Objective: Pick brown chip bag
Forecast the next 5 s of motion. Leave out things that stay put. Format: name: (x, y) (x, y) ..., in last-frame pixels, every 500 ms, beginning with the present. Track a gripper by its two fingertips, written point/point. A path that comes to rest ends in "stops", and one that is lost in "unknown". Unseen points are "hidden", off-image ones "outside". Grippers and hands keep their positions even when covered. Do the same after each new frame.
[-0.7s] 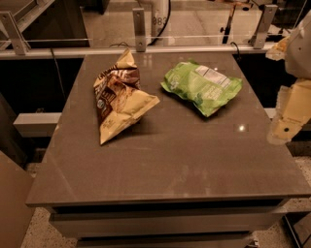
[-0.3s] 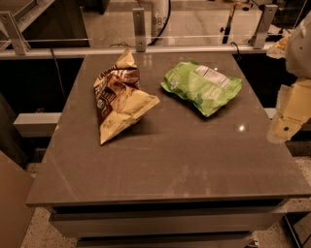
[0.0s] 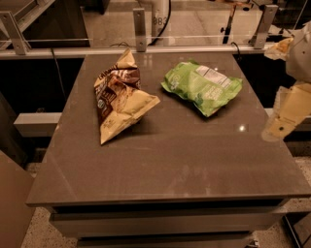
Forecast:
robot gripper: (268, 138)/(266, 54) (245, 130)/(244, 50) (231, 125)/(232, 49) (214, 118)/(218, 46) (184, 104)/(190, 35) (168, 103)/(172, 39) (152, 101)/(153, 42) (135, 104)/(134, 47) (120, 112)/(121, 55) (112, 118)/(115, 62) (113, 122)/(116, 72)

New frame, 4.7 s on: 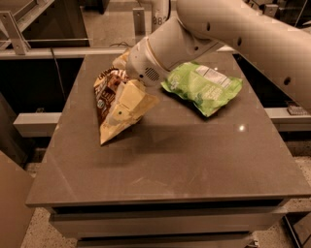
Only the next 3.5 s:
brown chip bag: (121, 98) (120, 100) (119, 102) (117, 104) (116, 98) (119, 83) (116, 51) (111, 27)
robot gripper: (112, 121)/(115, 64) (114, 123)/(117, 76) (115, 125)/(120, 88) (118, 124)/(121, 102) (120, 109)/(122, 98) (124, 86)/(124, 79) (123, 51)/(123, 44) (121, 25)/(121, 18)

